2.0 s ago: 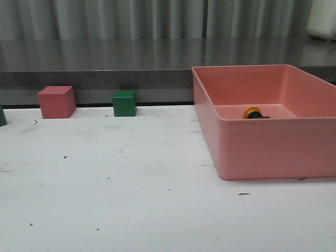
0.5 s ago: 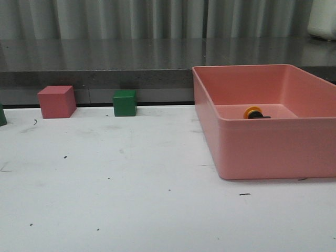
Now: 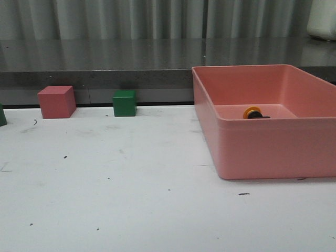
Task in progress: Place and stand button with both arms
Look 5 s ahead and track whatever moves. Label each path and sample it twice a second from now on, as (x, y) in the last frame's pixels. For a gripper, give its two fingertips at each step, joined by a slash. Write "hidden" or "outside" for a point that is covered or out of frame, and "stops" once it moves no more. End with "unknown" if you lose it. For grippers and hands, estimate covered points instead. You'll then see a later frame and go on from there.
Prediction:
yellow-capped push button switch: (257, 121) (257, 121) (257, 121) (257, 121) (257, 121) (257, 121) (257, 121) (256, 93) (195, 51) (114, 109) (105, 142)
robot's right gripper: outside outside outside outside (296, 58)/(335, 58) (252, 107)/(283, 107) (250, 133)/(269, 133) (252, 101)/(272, 101) (175, 54)/(199, 55) (98, 127)/(126, 127) (92, 159)/(118, 161)

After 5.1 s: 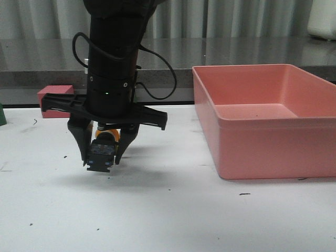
yellow-capped push button switch: (103, 150) (104, 155) (105, 159) (106, 164) stops
robot's left gripper: outside outside outside outside outside outside outside outside outside/(26, 57) (47, 97)/(90, 95) (69, 129)/(110, 127)
robot's right gripper: (90, 158)/(115, 161) (91, 172)/(118, 177) (87, 147)/(127, 148) outside outside outside outside stops

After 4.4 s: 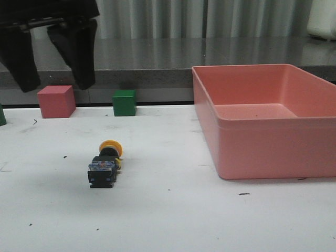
yellow-capped push button switch: (106, 164) (106, 164) (106, 164) (106, 164) (106, 164) (103, 158) (86, 122) (10, 61) hidden hidden hidden
robot's left gripper: (38, 91)/(81, 89) (66, 123)/(107, 121) (81, 157)/(121, 154) (93, 168)/(124, 166) (94, 169)/(124, 166) (102, 169)/(120, 167) (88, 126)/(105, 127) (10, 56)/(28, 57) outside outside outside

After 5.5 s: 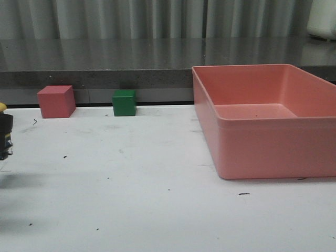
yellow-capped push button switch: (1, 133) (8, 153) stops
robot's left gripper: outside/(10, 133) (9, 152)/(25, 153) (8, 152)/(25, 154) outside/(18, 162) outside outside outside stops

